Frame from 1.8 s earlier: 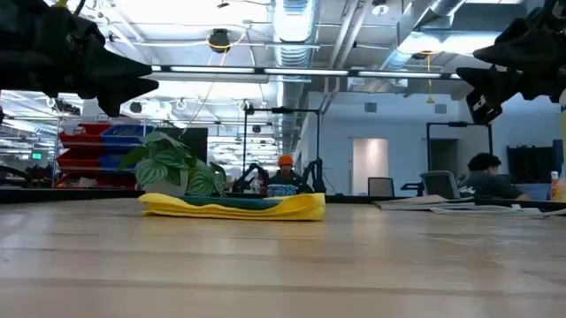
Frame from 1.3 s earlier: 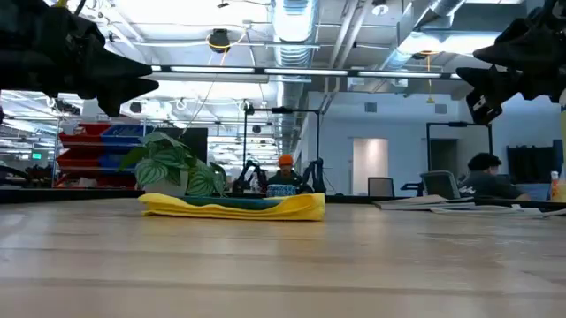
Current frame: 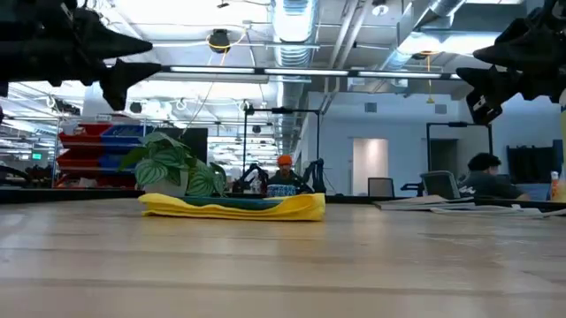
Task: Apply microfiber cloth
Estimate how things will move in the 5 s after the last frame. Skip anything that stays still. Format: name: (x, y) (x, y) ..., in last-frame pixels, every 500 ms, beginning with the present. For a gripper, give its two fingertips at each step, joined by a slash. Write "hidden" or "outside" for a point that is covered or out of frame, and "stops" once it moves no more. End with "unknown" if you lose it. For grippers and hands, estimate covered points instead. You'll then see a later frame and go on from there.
teal smartphone: (232, 203) (232, 203) (232, 203) (232, 203) (234, 203) (255, 202) (263, 178) (249, 166) (178, 216) (178, 216) (185, 216)
yellow microfiber cloth: (233, 207) (233, 207) (233, 207) (233, 207) (235, 207) (265, 208) (281, 208) (290, 207) stops
left gripper: (153, 46)/(162, 67) (149, 131)/(146, 137) (151, 179)/(141, 194) (164, 183)/(146, 206) (184, 180)/(162, 204) (203, 186)/(189, 197) (203, 150)/(193, 158) (199, 104)/(193, 110) (184, 91)/(175, 95) (125, 172)/(105, 180) (177, 185)/(153, 209)

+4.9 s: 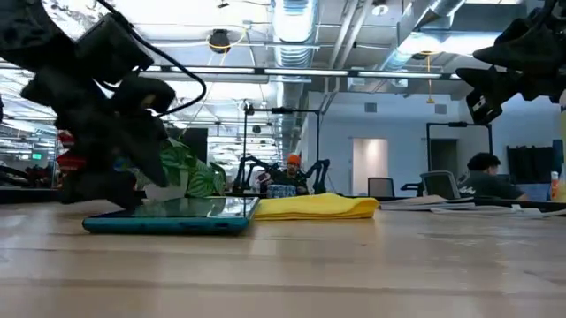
teal smartphone: (178, 216) (213, 217) (231, 218) (246, 218) (261, 221) (286, 224) (286, 222) (286, 223) stops
yellow microfiber cloth: (290, 207) (299, 207) (305, 207) (310, 207) (315, 207) (324, 208) (328, 208) stops
left gripper: (165, 186)/(143, 209) (221, 182)/(191, 208) (250, 181)/(220, 207) (268, 185)/(236, 207) (271, 194)/(242, 210) (278, 202)/(258, 211) (273, 189)/(260, 195) (251, 169)/(239, 171) (271, 174)/(248, 187) (291, 178)/(258, 203) (306, 184)/(266, 213)

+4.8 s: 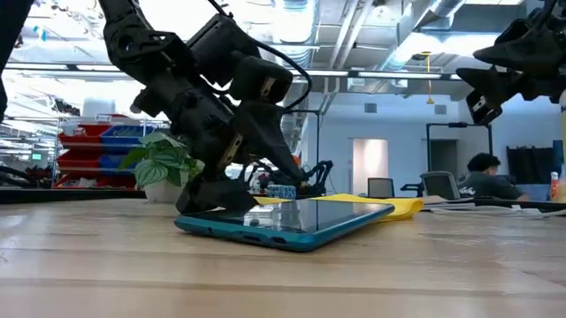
teal smartphone: (287, 223) (294, 224) (335, 225) (361, 229) (362, 230) (354, 224) (348, 220) (348, 220) (348, 220) (349, 218) (350, 215)
yellow microfiber cloth: (328, 208) (330, 208) (341, 208) (346, 208) (347, 208) (355, 207) (362, 207) stops
left gripper: (303, 181)/(264, 213) (311, 187)/(271, 213) (328, 197)/(300, 215) (329, 210)/(314, 218) (326, 212)/(314, 218) (323, 203)/(309, 209) (308, 179)/(298, 181) (294, 162)/(287, 163) (346, 141)/(336, 149) (357, 153)/(348, 160) (354, 174)/(346, 178)
right gripper: (473, 54)/(455, 71) (473, 54)/(455, 71) (473, 54)/(455, 71) (473, 54)/(455, 71) (473, 54)/(455, 71) (473, 54)/(455, 71) (473, 54)/(455, 71) (470, 55)/(454, 73) (463, 65)/(449, 83) (460, 68)/(447, 86) (460, 69)/(447, 87)

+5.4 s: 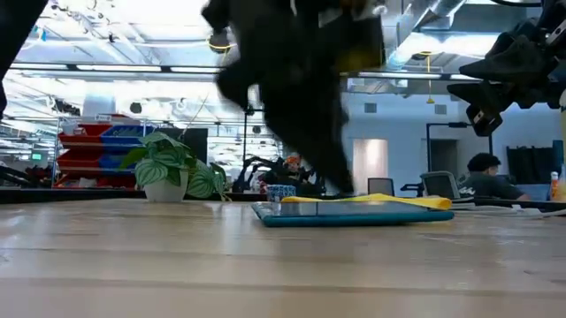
teal smartphone: (351, 213) (352, 208) (352, 208) (352, 208) (354, 208) (356, 208) (356, 208) (370, 209) (376, 207) (296, 209) (294, 209)
left gripper: (352, 191)/(345, 192) (346, 195)/(332, 196) (332, 135)/(326, 138) (278, 202)/(272, 204) (282, 203)/(275, 204) (284, 206)/(275, 206) (293, 206)/(281, 207) (302, 210)/(293, 210) (304, 207)/(295, 208) (279, 188)/(273, 188) (239, 145)/(233, 148)

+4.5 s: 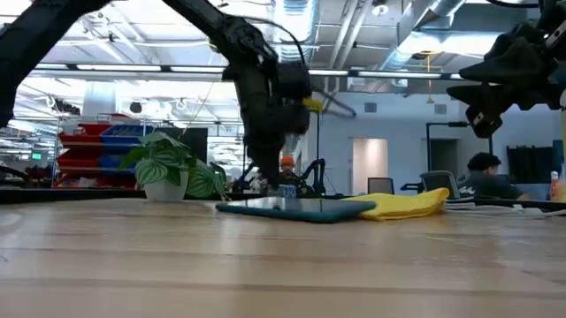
teal smartphone: (296, 209) (294, 209) (294, 209) (294, 209) (291, 209) (289, 209) (293, 209) (298, 208) (298, 208) (298, 208) (315, 206)
left gripper: (279, 188)/(273, 188) (239, 145)/(233, 148) (272, 169)/(258, 173) (306, 193)/(282, 198) (308, 202)/(284, 206) (304, 205)/(282, 207) (306, 184)/(292, 187) (301, 151)/(296, 155) (233, 150)/(222, 158) (233, 194)/(224, 202) (258, 204)/(250, 211)
right gripper: (458, 72)/(446, 91) (458, 72)/(446, 91) (458, 73)/(446, 91) (457, 74)/(446, 92) (457, 75)/(446, 93) (457, 76)/(446, 94) (457, 76)/(446, 94) (456, 73)/(445, 92) (444, 74)/(438, 94) (421, 77)/(418, 95) (407, 100)/(408, 116)

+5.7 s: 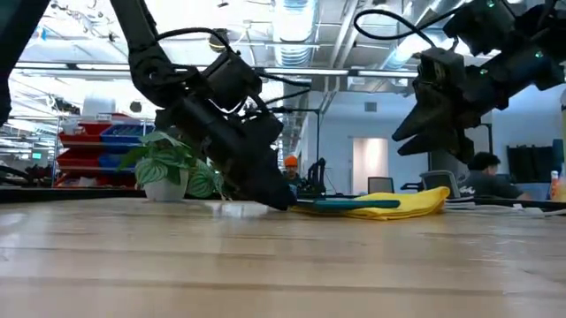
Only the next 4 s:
teal smartphone: (345, 204) (353, 204) (362, 204) (363, 202) (354, 195) (344, 189) (337, 189) (335, 197) (335, 201)
left gripper: (296, 202)/(287, 210) (322, 193)/(307, 211) (348, 183)/(327, 211) (364, 180)/(339, 211) (365, 185)/(339, 212) (366, 190)/(339, 213) (344, 200)/(322, 213) (286, 205)/(271, 212) (285, 201)/(269, 212)
right gripper: (393, 138)/(398, 152) (392, 136)/(397, 151) (392, 135)/(396, 149) (389, 144)/(393, 156) (382, 167)/(387, 176) (374, 191)/(381, 195) (378, 202)/(385, 205) (388, 206)/(396, 208) (389, 206)/(399, 208)

